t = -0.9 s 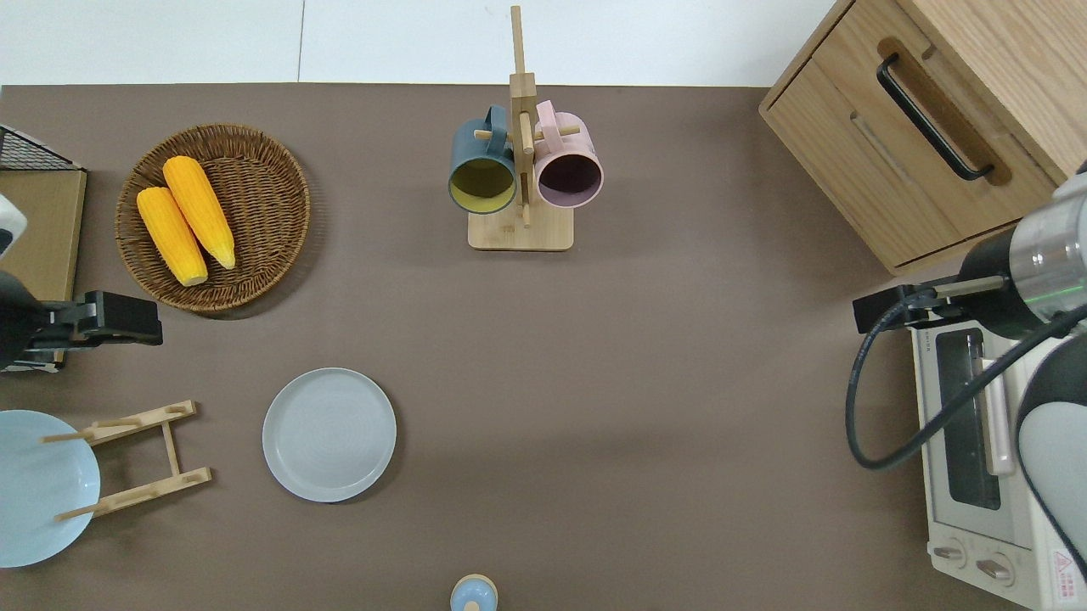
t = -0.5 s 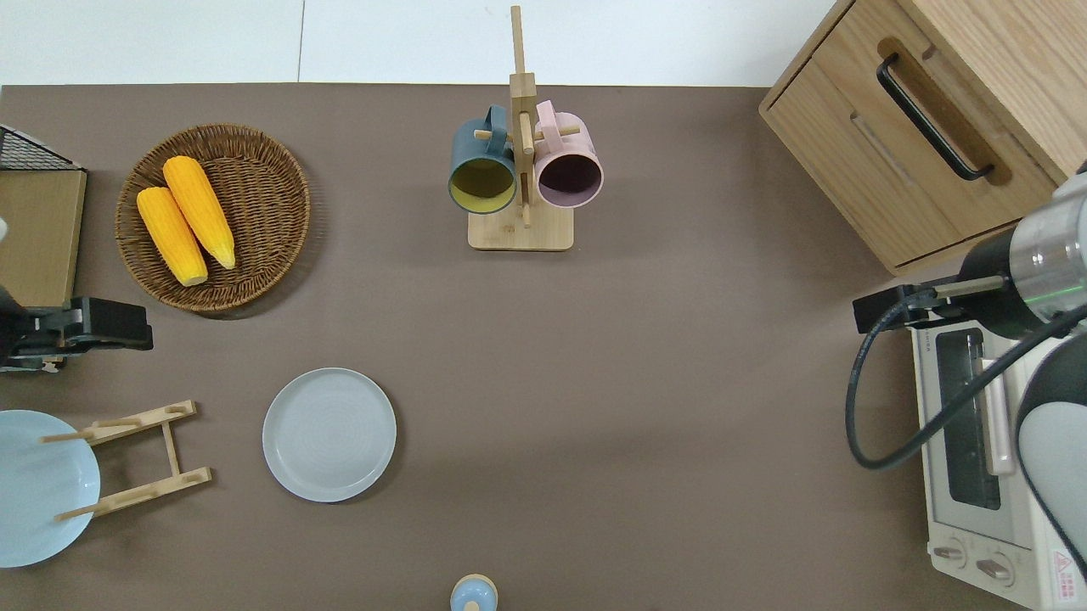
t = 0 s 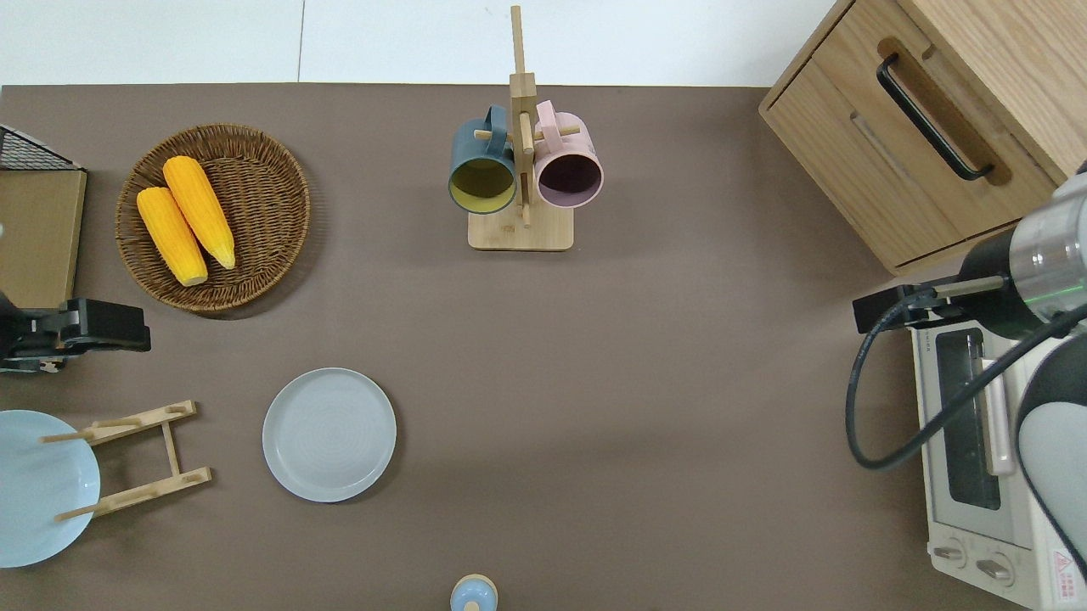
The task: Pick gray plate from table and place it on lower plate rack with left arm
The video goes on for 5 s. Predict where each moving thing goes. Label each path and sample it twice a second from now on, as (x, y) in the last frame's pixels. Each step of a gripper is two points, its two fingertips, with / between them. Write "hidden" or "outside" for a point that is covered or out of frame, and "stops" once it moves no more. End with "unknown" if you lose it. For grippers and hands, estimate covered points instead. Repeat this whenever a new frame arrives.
gray plate: (329, 434) (329, 434) (329, 434) (329, 434) (329, 434) (329, 434) (330, 434) (332, 432) (332, 430) (327, 429) (297, 412)
robot's left gripper: (143, 340)/(40, 359) (129, 344)/(27, 366) (160, 365)/(68, 383) (240, 381)/(164, 395) (274, 431)/(207, 443) (289, 436)/(225, 452) (299, 436)/(243, 449) (277, 444)/(272, 445) (276, 444)/(274, 444) (269, 445)/(268, 445) (233, 433)/(232, 433)

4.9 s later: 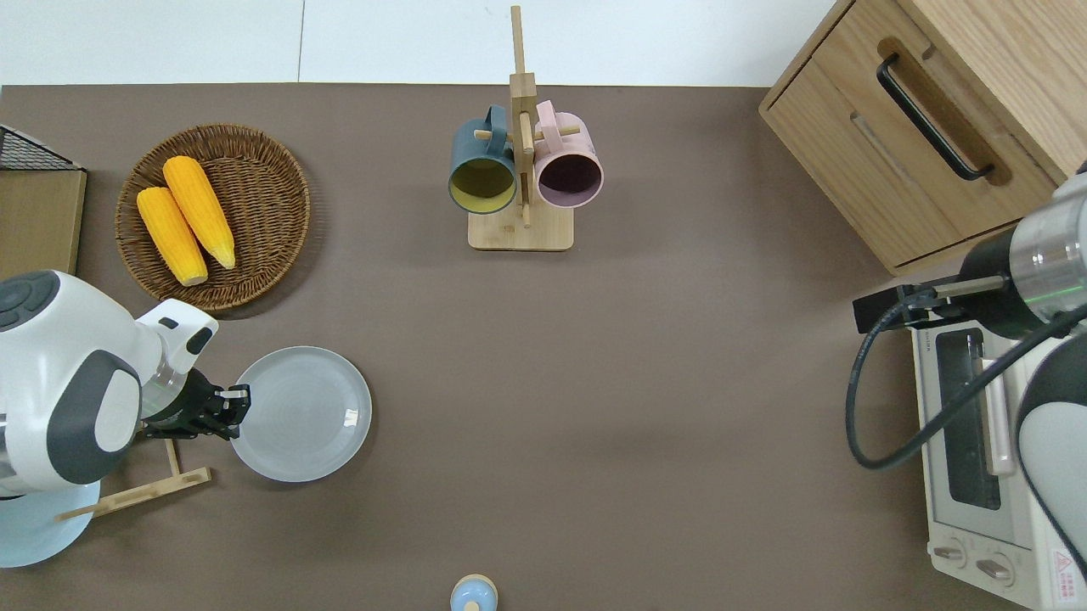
gray plate: (301, 412) (272, 411) (226, 411) (176, 427) (121, 441) (78, 448) (67, 445) (82, 441) (111, 451) (121, 458) (121, 457)
robot's left gripper: (236, 434)/(235, 434) (204, 432)/(203, 433) (143, 429)/(141, 430) (98, 441)/(96, 442) (24, 459)/(22, 459) outside outside (5, 459)/(2, 459) (40, 460)/(38, 460) (102, 452)/(32, 469) (164, 400)/(69, 430)

